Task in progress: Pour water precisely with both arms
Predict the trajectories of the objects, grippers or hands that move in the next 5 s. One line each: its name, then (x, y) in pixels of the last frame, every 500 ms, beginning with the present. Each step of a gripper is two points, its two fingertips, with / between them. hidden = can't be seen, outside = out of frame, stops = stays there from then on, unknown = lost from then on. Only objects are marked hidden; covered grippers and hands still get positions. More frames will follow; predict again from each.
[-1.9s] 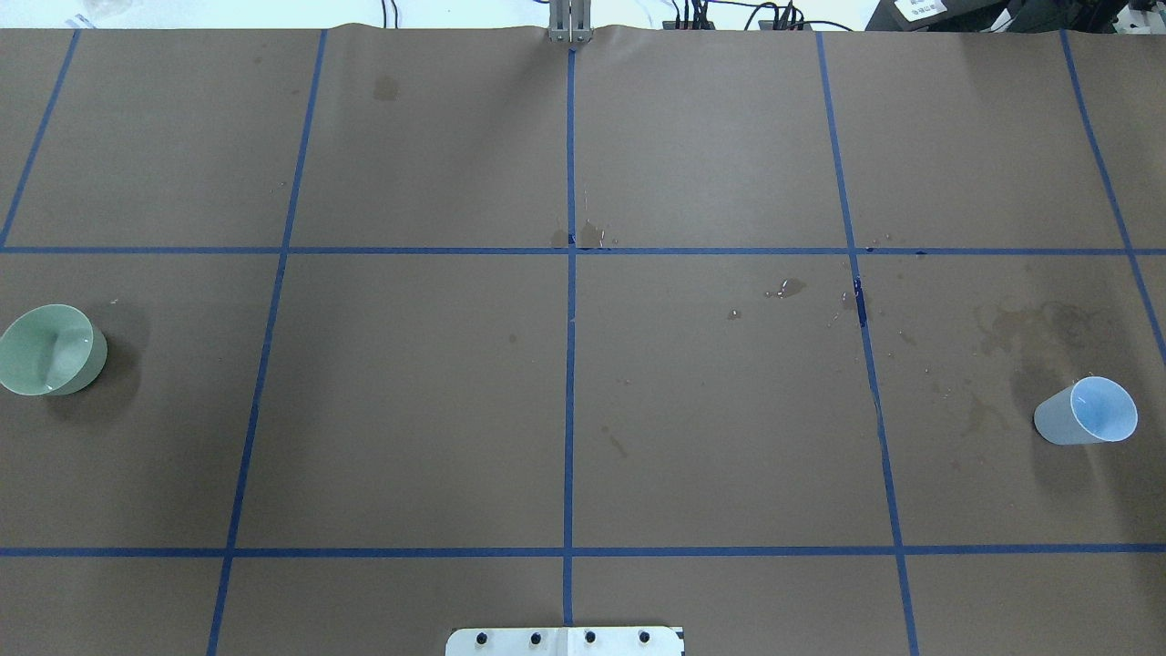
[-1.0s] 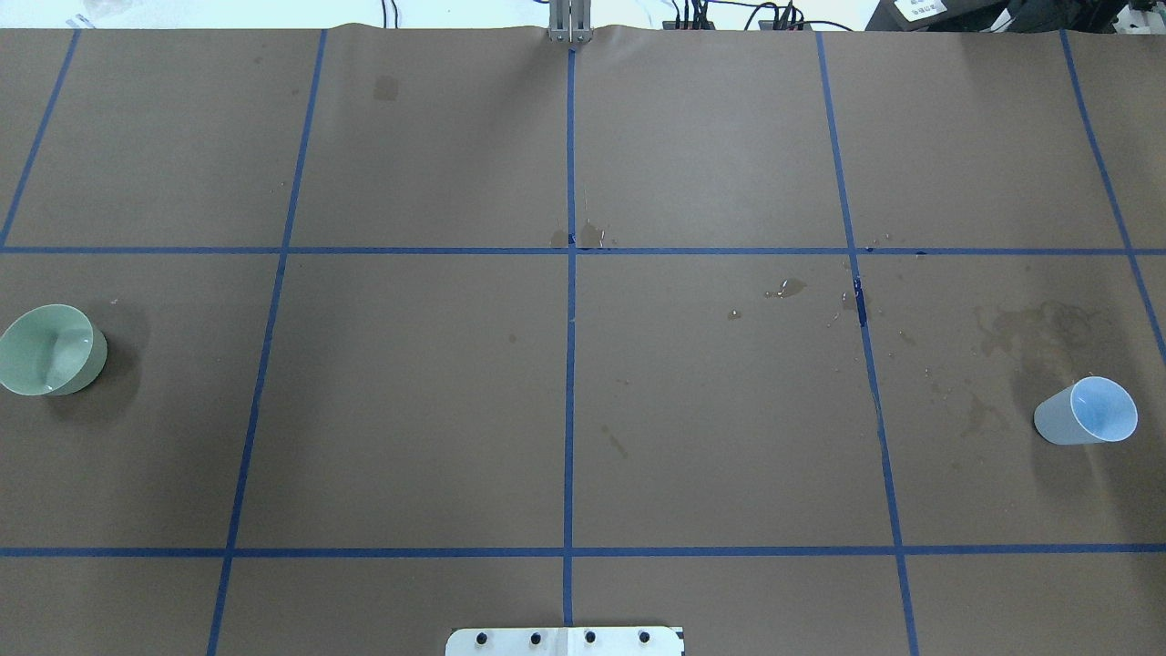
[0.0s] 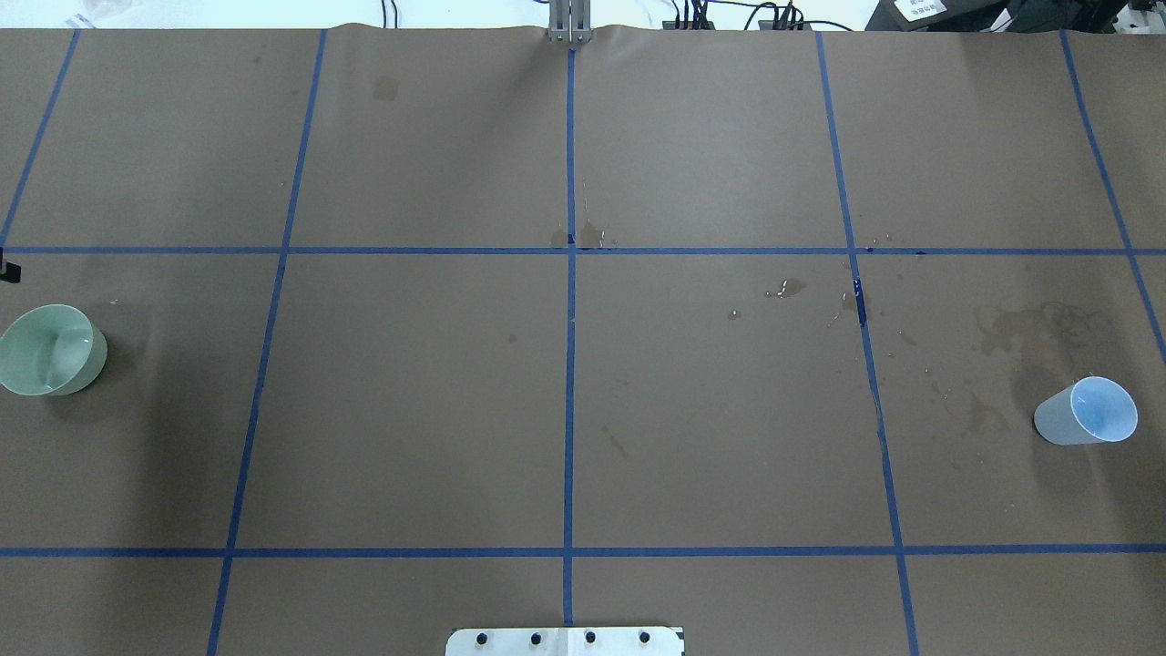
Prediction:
pale green bowl: (51, 350) (51, 350) (51, 350) (44, 353) (100, 302) (183, 230) (351, 241) (541, 274) (572, 284) stops
robot's left gripper: outside/(10, 276) outside/(45, 322) outside/(25, 351) outside/(8, 358) (18, 351)/(19, 350) (110, 254)/(112, 254) (364, 230)/(366, 229) (513, 286)/(515, 286) (529, 296)/(530, 295) (509, 294)/(547, 278) (469, 254)/(536, 224)

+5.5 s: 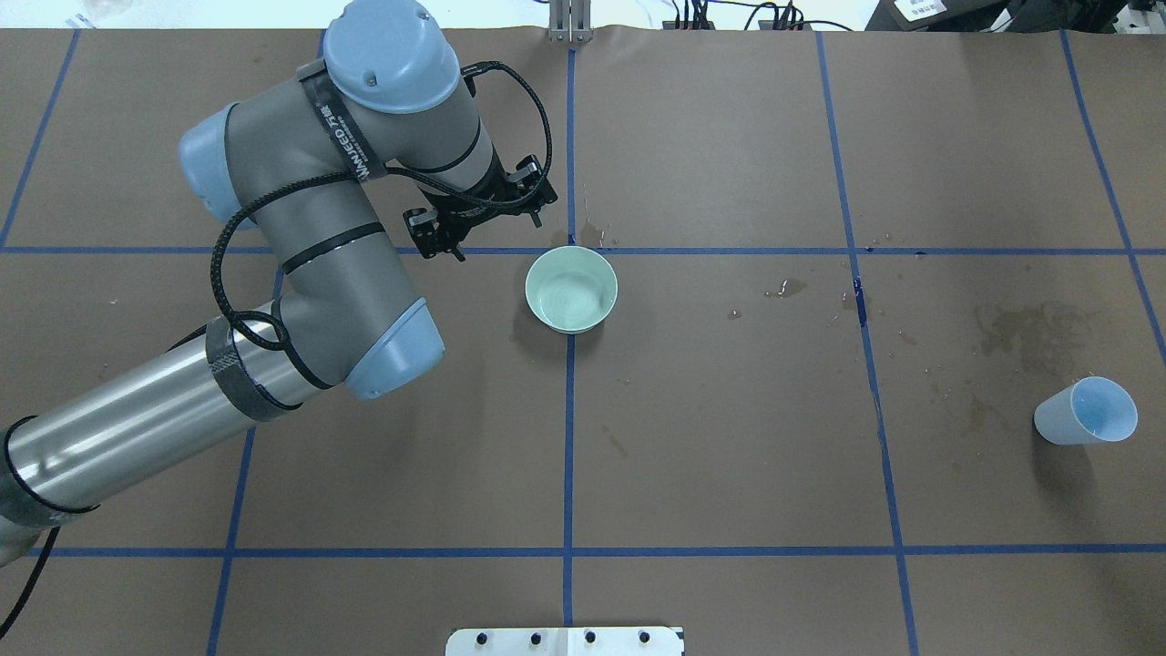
robot's left gripper: (462, 250)/(531, 220) (455, 254)/(524, 224) (455, 257)/(523, 226) (454, 257)/(521, 227) (449, 260)/(517, 229) stops
robot's right gripper: outside outside outside outside (1119, 423)/outside (1040, 452)/(1133, 480) (1037, 453)/(1125, 481) (1049, 450)/(1133, 480) (1062, 432)/(1145, 464) (1055, 423)/(1135, 455) (1054, 416)/(1134, 449)

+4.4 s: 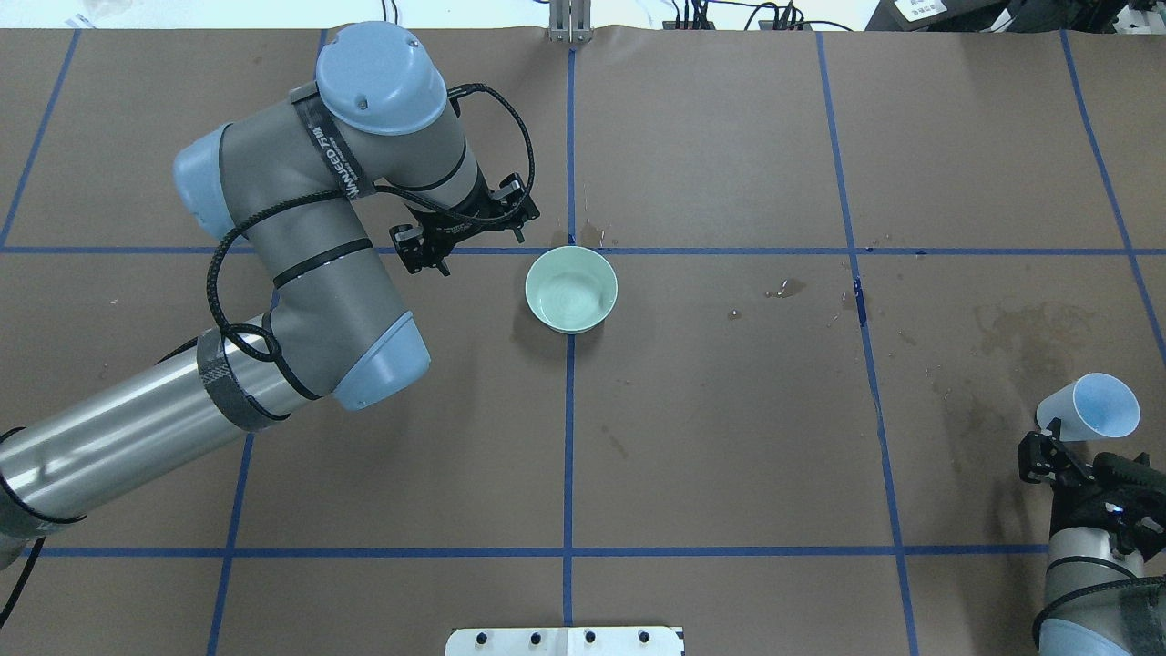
light blue cup: (1090, 408) (1090, 408) (1090, 408) (1090, 408) (1092, 403) (1092, 391) (1084, 360) (1058, 303) (1033, 246) (938, 219) (833, 219)
robot's left gripper: (446, 265)/(514, 235) (446, 265)/(513, 236) (445, 267)/(513, 238) (445, 268)/(512, 238) (445, 269)/(512, 239) (445, 269)/(512, 240) (445, 269)/(512, 240) (446, 269)/(513, 240) (447, 270)/(515, 240) (449, 269)/(516, 239) (434, 243)/(506, 218)
robot's right gripper: (1058, 425)/(1139, 457) (1053, 418)/(1133, 450) (1048, 409)/(1127, 441) (1046, 402)/(1124, 434) (1046, 390)/(1122, 421) (1048, 381)/(1110, 405) (1050, 354)/(1106, 376) (1047, 300)/(1106, 308) (1005, 260)/(1064, 252) (882, 234)/(933, 211) (801, 246)/(841, 214)

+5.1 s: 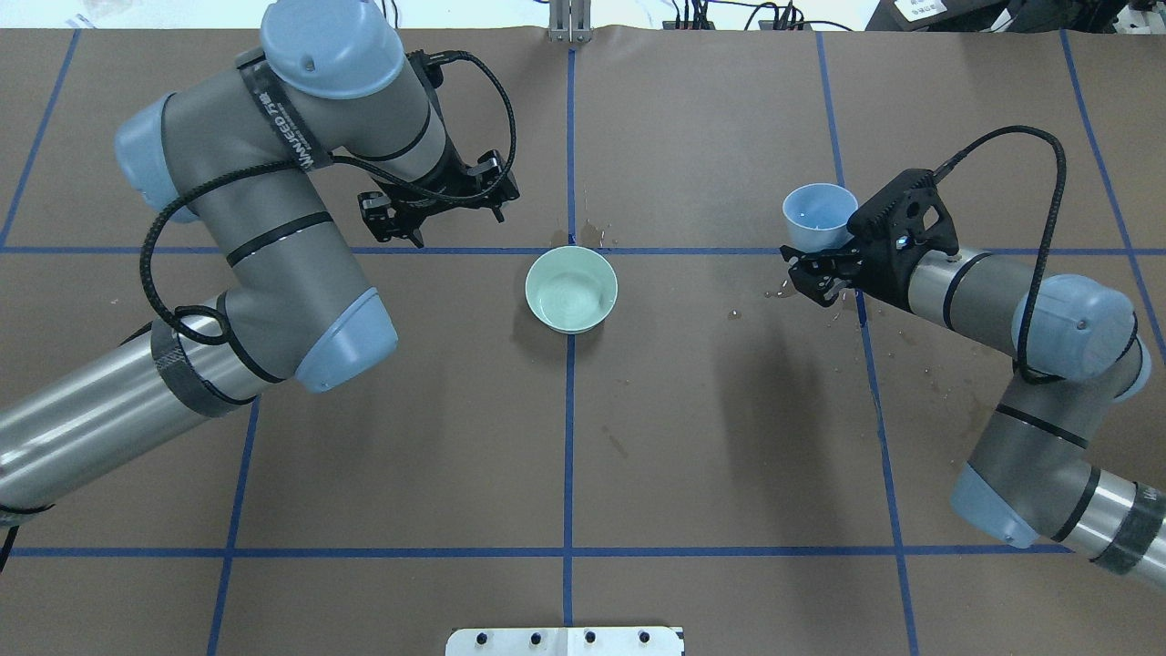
light blue cup: (818, 220) (742, 240) (671, 269) (624, 286) (615, 298) (614, 312) (612, 321) (610, 321) (606, 315) (597, 308) (595, 305)
robot's left gripper: (424, 239)/(496, 215) (325, 241)/(400, 231) (263, 239)/(339, 234) (242, 240)/(318, 237) (227, 236)/(304, 233) stops
robot's right gripper: (787, 250)/(827, 218) (714, 276)/(747, 242) (650, 306)/(683, 270) (604, 320)/(638, 283) (598, 327)/(633, 290) (598, 343)/(633, 307) (599, 353)/(634, 317) (598, 355)/(632, 320) (592, 344)/(627, 310) (584, 338)/(620, 303) (583, 337)/(619, 302)

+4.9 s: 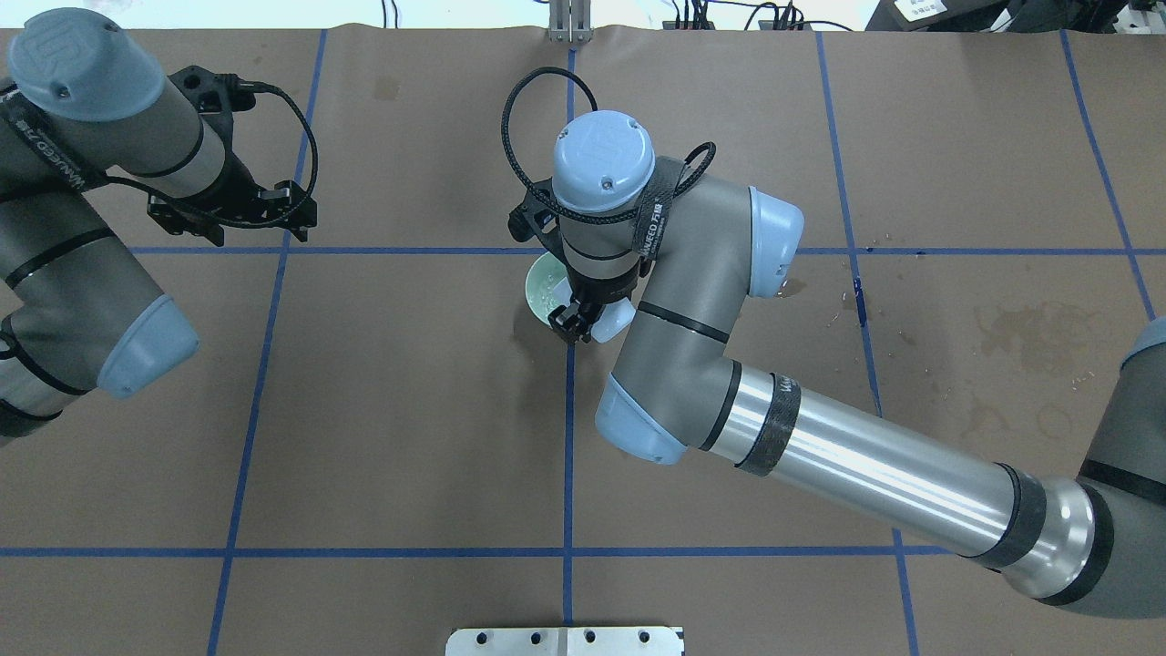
light blue cup: (594, 306) (602, 294) (617, 277) (737, 224) (933, 215) (1046, 250) (1121, 293) (1058, 347) (1010, 390) (1002, 416) (997, 430)
robot's right gripper: (583, 337)/(619, 302) (588, 334)/(624, 301) (594, 307)/(632, 276) (694, 244)/(740, 221) (907, 237)/(964, 229) (1087, 266)/(1153, 268) (1061, 296)/(1124, 303) (998, 350)/(1059, 357) (959, 381)/(1017, 389) (955, 403)/(1010, 409) (951, 418)/(1006, 423)

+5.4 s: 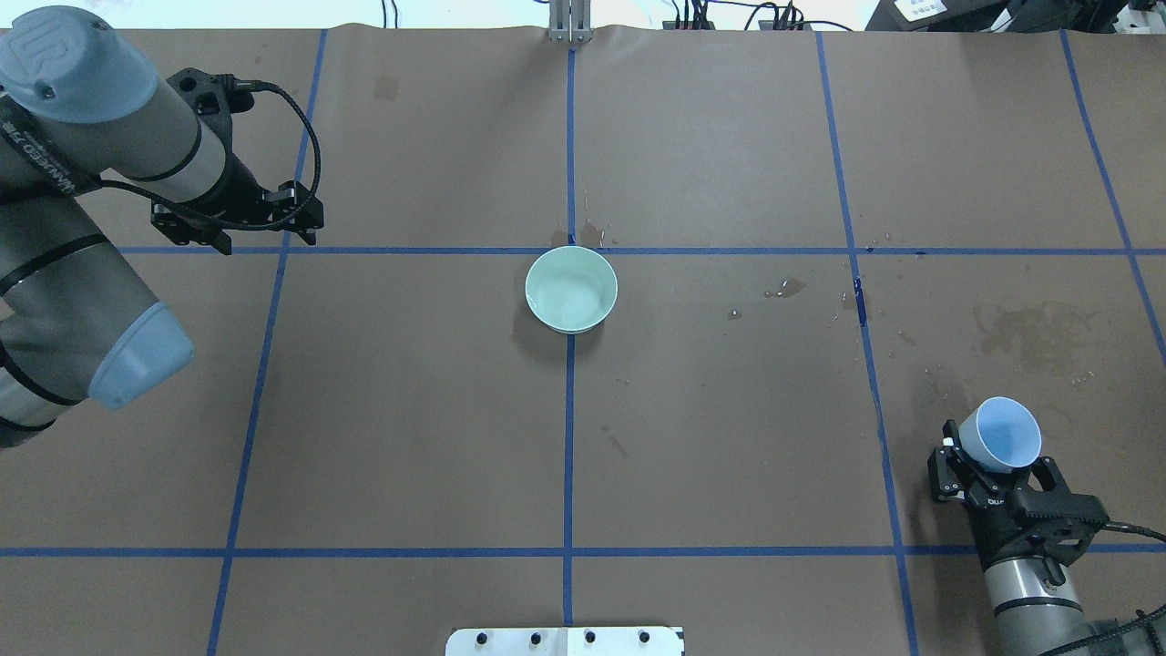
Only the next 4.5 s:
robot's right gripper: (950, 422)/(1005, 427) (948, 423)/(1007, 428) (942, 427)/(1016, 432) (934, 437)/(1008, 441) (930, 452)/(1003, 455) (931, 454)/(1004, 456) (955, 443)/(1031, 444) (966, 434)/(1043, 435) (973, 427)/(1052, 428) (994, 394)/(1078, 399)

